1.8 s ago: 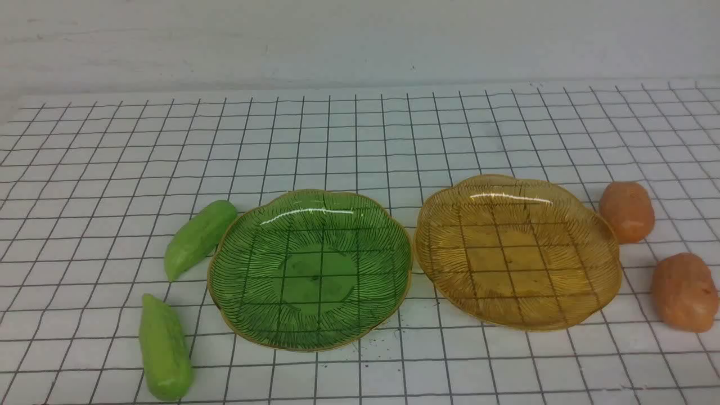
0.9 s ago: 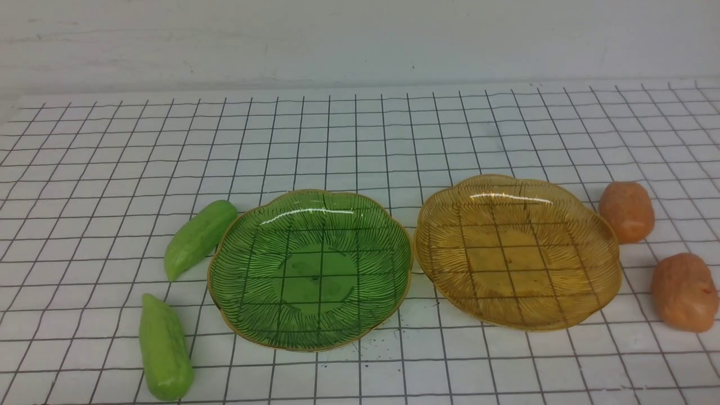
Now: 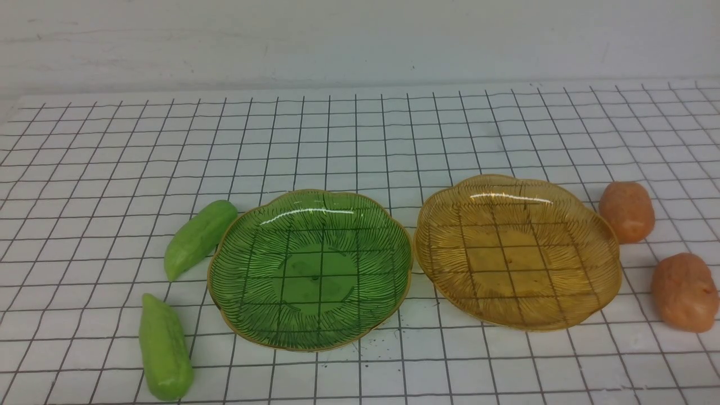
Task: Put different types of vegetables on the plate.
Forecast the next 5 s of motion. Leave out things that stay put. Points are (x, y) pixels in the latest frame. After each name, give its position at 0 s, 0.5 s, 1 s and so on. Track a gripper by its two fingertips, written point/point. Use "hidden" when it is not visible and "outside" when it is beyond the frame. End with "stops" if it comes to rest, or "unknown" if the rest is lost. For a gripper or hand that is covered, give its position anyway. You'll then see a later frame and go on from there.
large brown potato: (685, 291) (685, 291) (685, 291) (685, 291) (685, 291) (690, 283) (676, 272) (569, 276) (511, 273) (529, 262) (541, 259)
robot's left gripper: outside (114, 399)/(114, 399) outside (157, 397)/(158, 397) outside outside outside outside/(172, 404) outside outside/(172, 404) outside/(172, 404)
robot's right gripper: outside (718, 382)/(718, 382) outside (705, 315)/(715, 315) (685, 266)/outside (667, 301)/outside (664, 257)/outside (491, 260)/(537, 247) (466, 277)/(523, 260) (558, 155)/(577, 151) (652, 144)/(653, 144)

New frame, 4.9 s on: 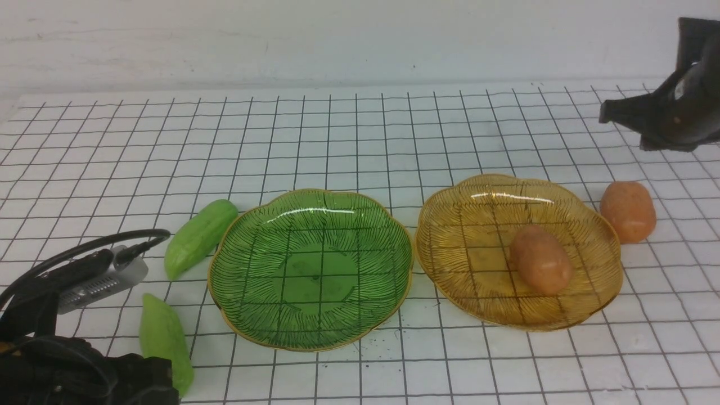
small brown potato: (627, 211) (627, 211) (623, 208) (604, 193) (583, 181) (556, 189) (530, 196) (492, 207) (519, 210) (517, 210) (511, 210)
green gourd: (165, 349) (165, 349) (165, 349) (165, 349) (165, 349) (165, 349) (165, 349) (165, 349) (165, 349) (165, 349) (145, 329)
robot's left gripper: outside/(172, 404) outside/(172, 404) outside/(172, 404) outside/(172, 404) outside (147, 404)/(171, 398) (146, 393)/(170, 387) (130, 341)/(162, 330) (142, 360)/(187, 343) (144, 354)/(188, 338) (149, 359)/(183, 347)
robot's right gripper: (648, 142)/(648, 143) (613, 184)/(646, 184) (598, 216)/(642, 215) (631, 156)/(681, 154) (540, 198)/(584, 198) (511, 231)/(570, 228) (531, 145)/(596, 143) (649, 104)/(669, 102) (691, 336)/(691, 336) (679, 338)/(679, 338) (676, 334)/(676, 334)

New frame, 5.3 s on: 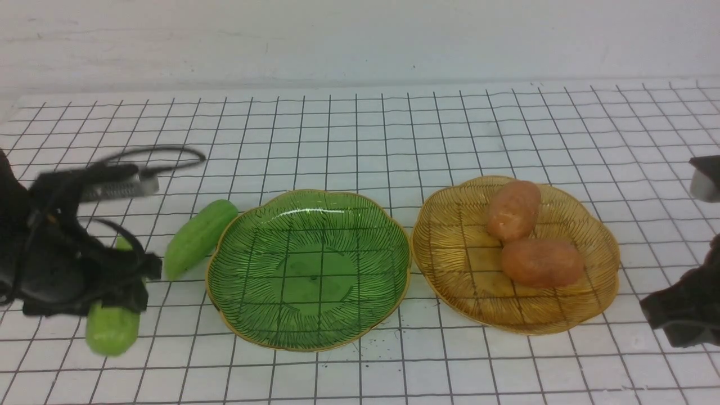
green gourd: (115, 300) (282, 277) (303, 287) (273, 276) (260, 271) stops
green gourd: (199, 237) (199, 237) (199, 237) (199, 237) (199, 237) (199, 237) (199, 237) (182, 237) (251, 201) (308, 245) (335, 269)
robot's left gripper: (103, 314)/(143, 310) (270, 279)/(304, 280) (298, 271)/(344, 275) (226, 208)/(265, 219) (124, 244)/(127, 244) (158, 253)/(199, 245) (168, 259)/(209, 252) (155, 258)/(187, 255) (237, 237)/(269, 235) (259, 260)/(301, 260) (268, 240)/(303, 239)
robot's right gripper: (676, 334)/(676, 334) (665, 334)/(665, 334) (663, 339)/(663, 339) (663, 340)/(663, 339) (659, 332)/(659, 332) (656, 328)/(657, 328) (654, 324)/(655, 324) (654, 324)/(655, 324) (662, 338)/(662, 338) outside outside

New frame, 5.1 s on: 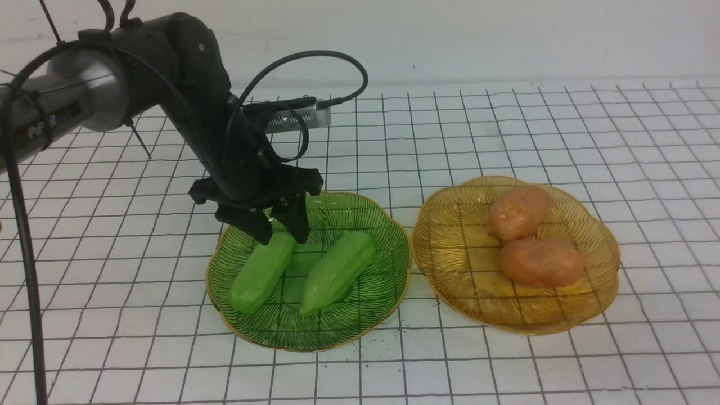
robot's left gripper: (271, 240)/(303, 239) (287, 241)/(287, 241) (275, 182)/(275, 182) (246, 135)/(246, 135) (109, 149)/(109, 149) (76, 308)/(76, 308) (82, 326)/(82, 326) (90, 349)/(90, 349) (45, 400)/(45, 400) outside outside

